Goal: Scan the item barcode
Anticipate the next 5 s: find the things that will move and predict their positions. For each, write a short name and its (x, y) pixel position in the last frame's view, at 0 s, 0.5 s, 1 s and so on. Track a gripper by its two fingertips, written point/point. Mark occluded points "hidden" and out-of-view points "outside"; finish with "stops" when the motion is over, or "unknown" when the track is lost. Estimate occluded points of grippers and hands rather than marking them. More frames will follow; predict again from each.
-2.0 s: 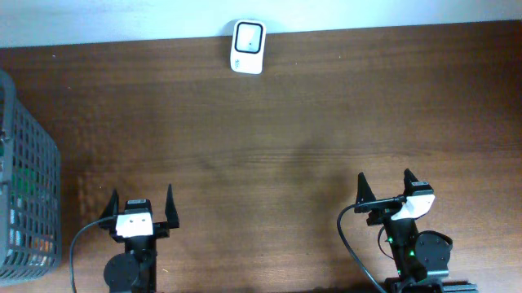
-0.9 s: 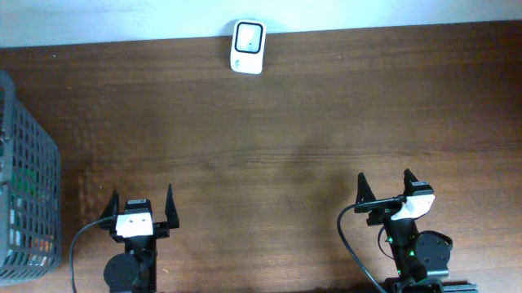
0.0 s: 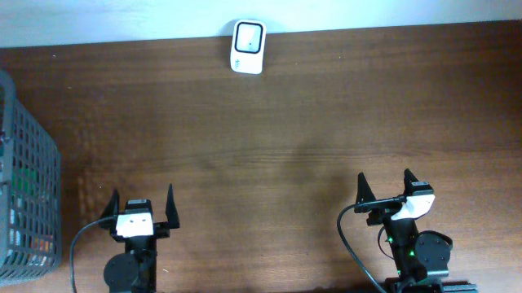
robot's left gripper: (117, 193)/(164, 189) (112, 148)/(164, 151) (129, 134)/(176, 138) (54, 126)/(109, 113) outside outside outside/(6, 163) outside/(18, 168) (9, 189)/(33, 170) (12, 189)/(35, 170) outside

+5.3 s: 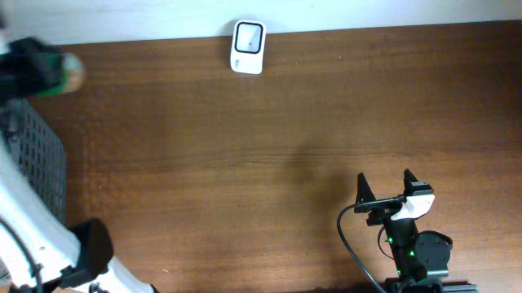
green-lidded jar: (60, 74) (248, 127) (302, 148) (307, 150) stops
robot's left gripper: (36, 69)/(67, 57) (261, 120)/(281, 125) (293, 134)/(325, 150) (13, 52)/(72, 29) outside outside/(17, 198) outside/(20, 203) (5, 213)/(5, 213) outside outside outside/(20, 194)

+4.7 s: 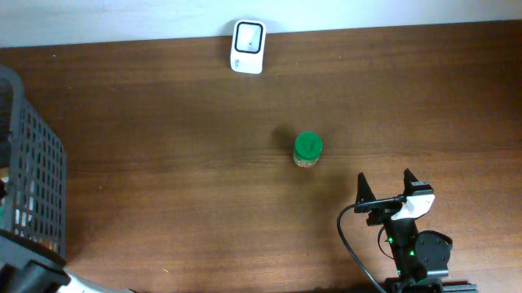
white tube with gold cap: hidden hidden hidden hidden (252, 158) (259, 160) (263, 160) (269, 160) stops
robot's left gripper: outside (4, 208)/(14, 203) outside (192, 94)/(193, 94) (252, 148)/(253, 148) (250, 153)/(270, 153) (215, 118)/(244, 116) outside/(11, 106) outside/(6, 153) outside/(30, 167) outside/(14, 189)

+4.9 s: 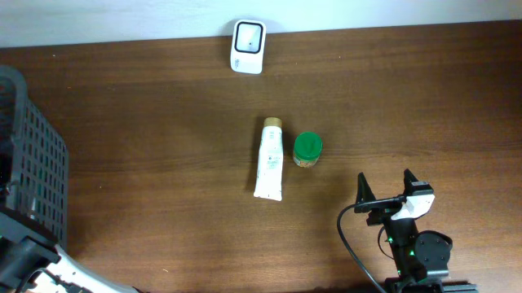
large green and white pouch: hidden hidden hidden hidden hidden hidden (55, 96) (135, 127) (215, 157) (232, 165) (233, 168)
robot's left gripper: (1, 198)/(22, 183) (13, 193)/(37, 177) (18, 196)/(44, 178) outside/(31, 183) (17, 188)/(17, 188) outside (54, 77)/(54, 77) (215, 149)/(215, 149) (226, 146)/(226, 146) (216, 163)/(244, 140) (89, 90)/(137, 69)

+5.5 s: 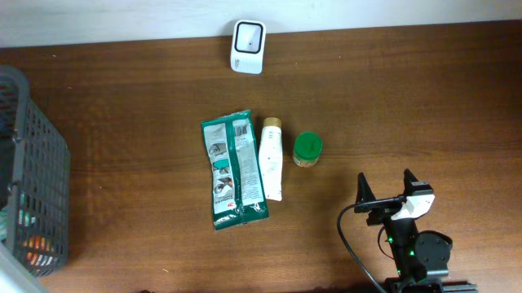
small mint-green packet: (10, 221) hidden hidden hidden hidden hidden (180, 168) (195, 172) stops
robot's left gripper: outside outside outside/(6, 183) (0, 220)/(20, 206) outside (79, 92)/(79, 92) (188, 157)/(188, 157) (155, 112)/(183, 107) outside (1, 260)/(18, 233) (25, 255)/(35, 237)

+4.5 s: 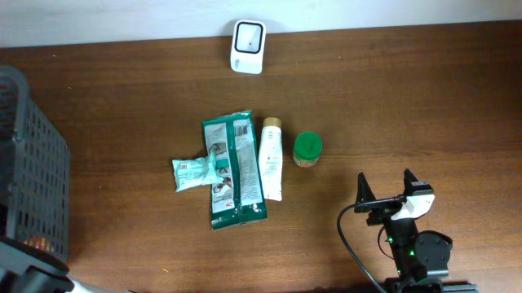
small orange packet: (38, 248) (38, 248) hidden hidden (177, 139) (189, 144) (175, 142) (162, 139) stops
robot's left gripper: (1, 260)/(18, 233) (25, 255)/(35, 237) outside (142, 112)/(142, 112) (176, 125)/(179, 125) (167, 101)/(182, 103) (180, 113)/(195, 116) (34, 98)/(81, 87) stops
robot's right gripper: (363, 175)/(402, 172) (363, 175)/(402, 172) (363, 175)/(402, 172) (363, 175)/(402, 172) (363, 175)/(402, 172) (363, 175)/(402, 172) (363, 175)/(402, 172) (363, 175)/(402, 172) (357, 177)/(396, 169) (347, 136)/(383, 130) (299, 119)/(334, 123)

